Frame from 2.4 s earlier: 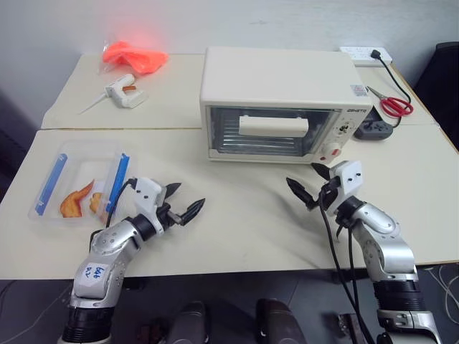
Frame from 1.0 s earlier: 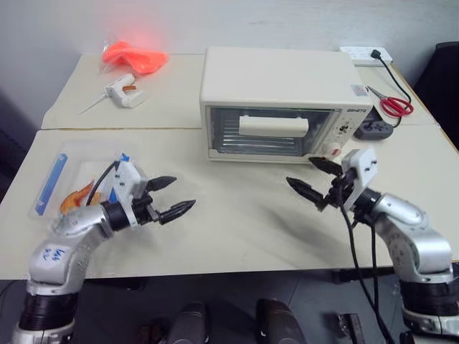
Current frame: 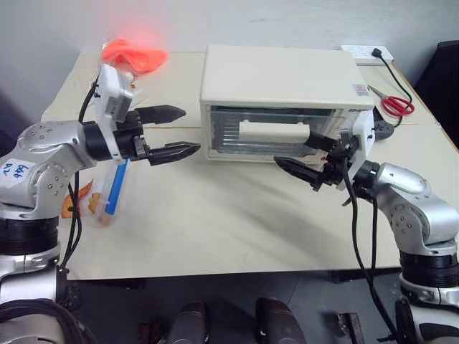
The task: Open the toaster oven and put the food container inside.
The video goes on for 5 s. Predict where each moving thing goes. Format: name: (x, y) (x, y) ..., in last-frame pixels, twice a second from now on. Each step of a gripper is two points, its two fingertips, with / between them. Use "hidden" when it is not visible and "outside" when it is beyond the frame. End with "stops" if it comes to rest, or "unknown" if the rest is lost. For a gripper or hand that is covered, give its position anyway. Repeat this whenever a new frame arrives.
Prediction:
glass oven door with white handle: (267, 134) (268, 151) (273, 158) (267, 186) (264, 186) (262, 186) (264, 186) stops
clear food container with blue clips: (82, 180) (82, 180) (87, 177) (87, 177) (85, 178) (82, 180) (82, 180) (86, 178) (87, 177) (91, 180) (169, 181)
left gripper: (186, 113)/(201, 146) (210, 113)/(212, 116) (227, 139)/(229, 143) (229, 198)/(231, 201) (181, 182)/(193, 200) (132, 166)/(154, 199) (87, 178)/(97, 191) (76, 189)/(84, 195) (78, 202)/(85, 205) (58, 205)/(62, 208) (129, 176)/(130, 179)
right gripper: (296, 134)/(273, 158) (290, 159)/(272, 185) (301, 166)/(283, 192) (343, 174)/(329, 207) (322, 165)/(313, 199) (301, 156)/(298, 191) (286, 154)/(286, 187) (285, 158)/(285, 191) (292, 158)/(290, 191) (299, 161)/(297, 193) (310, 165)/(305, 197)

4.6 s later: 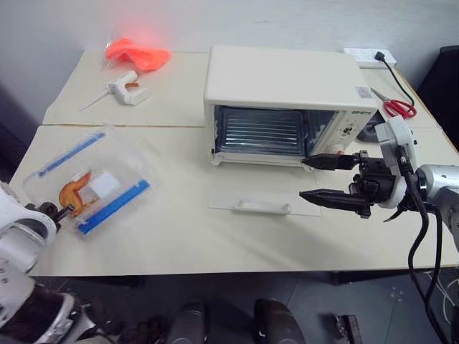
clear food container with blue clips: (92, 181) (188, 181) (234, 176) (274, 172) (272, 177) (272, 177) (272, 172) (271, 160) (271, 139) (270, 128) (268, 126)
left gripper: (52, 206)/(57, 209) (148, 169)/(148, 172) (193, 161)/(194, 164) (232, 155)/(233, 158) (234, 133)/(235, 137) (208, 178)/(209, 181) (219, 196)/(220, 199) (232, 195)/(233, 197) (239, 161)/(240, 164) (224, 143)/(226, 151) (199, 142)/(203, 157)
right gripper: (301, 161)/(298, 193) (313, 166)/(306, 198) (331, 170)/(320, 201) (351, 173)/(336, 204) (359, 176)/(341, 204) (316, 218)/(312, 225) (293, 213)/(292, 216) (294, 195)/(293, 197) (287, 168)/(286, 170) (296, 169)/(295, 171) (316, 190)/(316, 192)

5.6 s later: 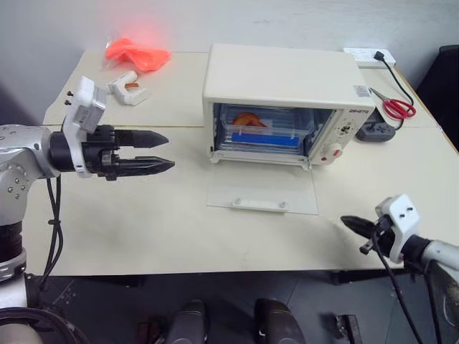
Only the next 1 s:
glass oven door with white handle: (262, 186) (262, 183) (267, 145)
left gripper: (169, 140)/(175, 164) (165, 134)/(165, 173) (172, 133)/(172, 174)
right gripper: (341, 216)/(341, 219) (296, 211)/(296, 214) (302, 159)/(301, 161)

